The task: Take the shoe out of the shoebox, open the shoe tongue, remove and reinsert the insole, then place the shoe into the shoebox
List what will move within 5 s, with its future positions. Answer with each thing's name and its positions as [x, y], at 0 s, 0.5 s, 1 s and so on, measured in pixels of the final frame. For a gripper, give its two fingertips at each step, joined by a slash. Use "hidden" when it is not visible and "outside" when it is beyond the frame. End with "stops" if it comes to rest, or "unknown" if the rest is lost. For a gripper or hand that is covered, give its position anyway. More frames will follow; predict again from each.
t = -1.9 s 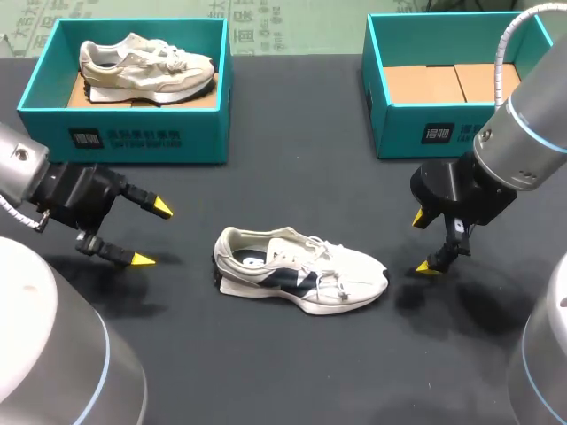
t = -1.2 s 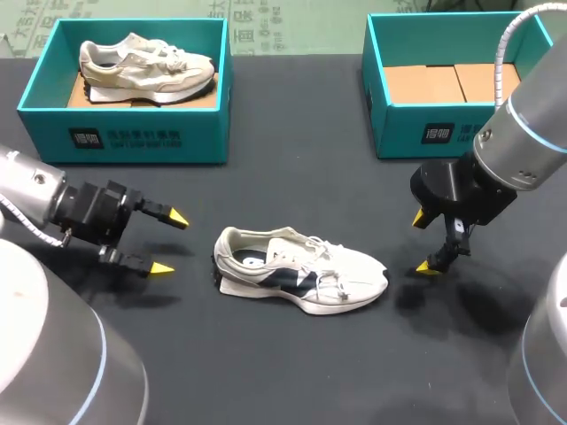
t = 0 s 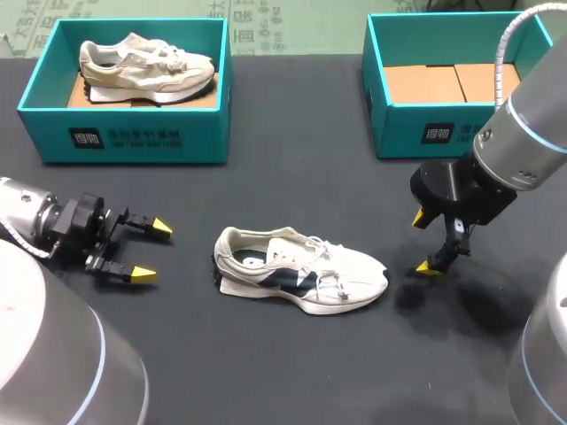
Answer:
robot's left gripper: [170, 236]/[155, 272] [195, 237]/[184, 274] [215, 236]/[205, 273] [233, 240]/[221, 276] [244, 245]/[232, 282] [255, 247]/[244, 284] [264, 249]/[252, 286] [262, 249]/[253, 284] [256, 253]/[252, 288] stops
robot's right gripper: [422, 271]/[419, 229] [422, 271]/[419, 229] [422, 271]/[419, 229] [422, 271]/[419, 229] [422, 271]/[419, 229] [422, 271]/[419, 229] [422, 271]/[419, 229] [422, 271]/[419, 229] [422, 271]/[419, 229] [422, 271]/[419, 229] [374, 258]/[391, 224]

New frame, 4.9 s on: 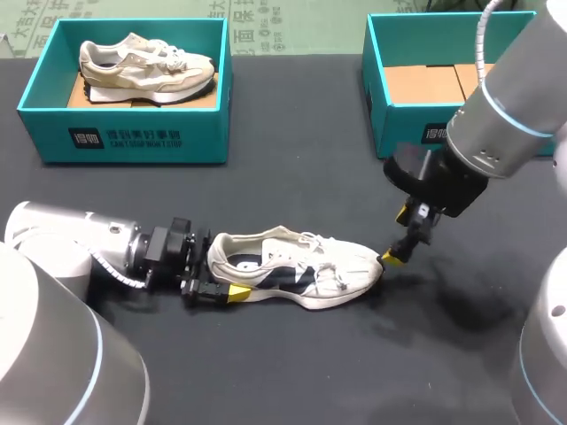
robot's right gripper: [390, 262]/[401, 225] [342, 252]/[380, 223] [305, 237]/[357, 228] [280, 226]/[335, 221] [255, 234]/[310, 231] [252, 238]/[305, 231] [245, 248]/[295, 237] [253, 258]/[299, 242] [262, 262]/[303, 243] [270, 268]/[311, 247] [277, 265]/[319, 246]

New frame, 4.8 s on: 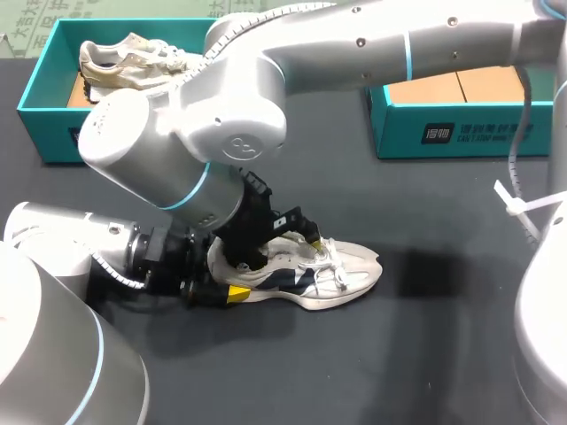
robot's right gripper: [277, 267]/[318, 247] [283, 260]/[317, 244] [288, 255]/[309, 246] [294, 250]/[314, 242] [302, 249]/[320, 244] [313, 243]/[316, 242] [338, 240]/[341, 239] [344, 241]/[347, 240] [355, 251]/[357, 250] [356, 254]/[370, 254] [368, 243]/[394, 241]

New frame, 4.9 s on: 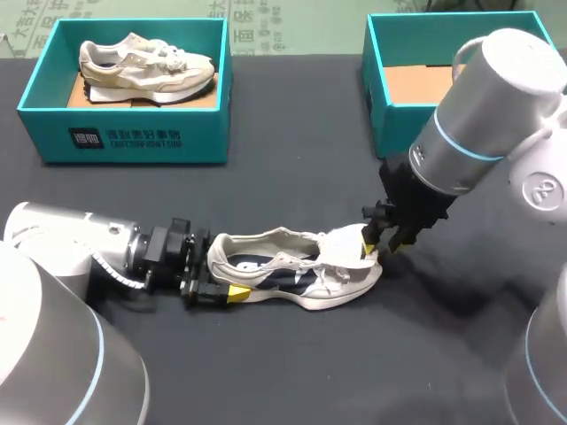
robot's right gripper: [366, 248]/[389, 248] [372, 213]/[400, 203] [334, 179]/[347, 164] [287, 178]/[288, 176] [283, 191]/[284, 190] [267, 211]/[267, 209] [250, 237]/[250, 235] [250, 247]/[250, 246] [256, 255]/[256, 253] [264, 263]/[263, 262] [278, 264]/[278, 263]

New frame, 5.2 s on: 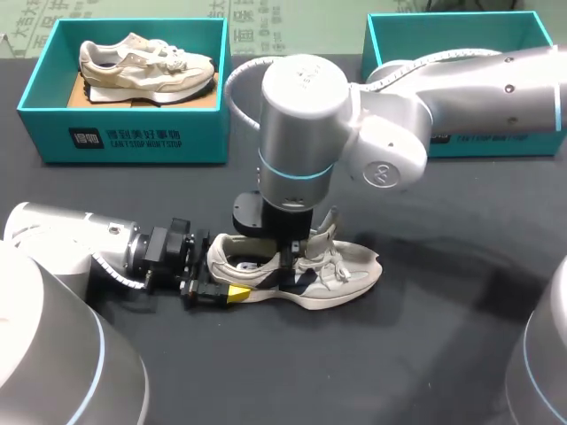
black insole with white logo: [294, 271] [294, 271] [294, 271] [294, 271] [294, 272] [295, 271] [296, 267] [283, 261] [273, 256] stops
robot's right gripper: [283, 263]/[283, 262] [286, 268]/[287, 256] [285, 276]/[286, 262] [286, 280]/[286, 274] [286, 279]/[286, 274] [288, 266]/[288, 263] [295, 256]/[293, 254] [286, 246]/[285, 244] [267, 242]/[265, 239] [268, 248]/[262, 232] [267, 251]/[256, 222]

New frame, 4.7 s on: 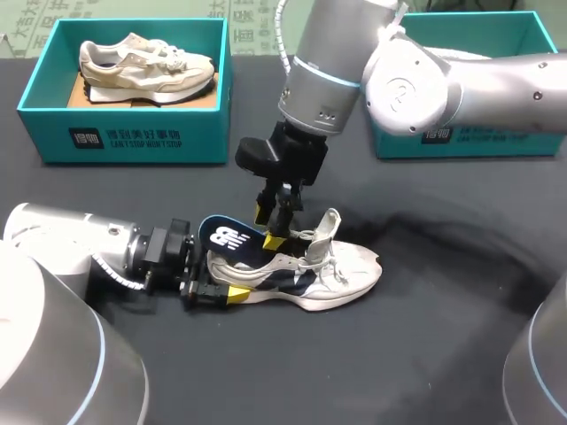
black insole with white logo: [272, 255] [272, 255] [272, 255] [272, 255] [271, 255] [264, 248] [253, 233] [243, 218] [224, 181] [218, 152] [246, 150]
robot's right gripper: [268, 247]/[260, 226] [260, 250]/[253, 224] [262, 243]/[259, 230] [256, 246]/[253, 239] [253, 249]/[251, 246] [242, 240]/[241, 239] [239, 236]/[238, 235] [213, 194]/[212, 193] [216, 187]/[215, 185] [206, 125]/[204, 123] [222, 123]/[221, 121]

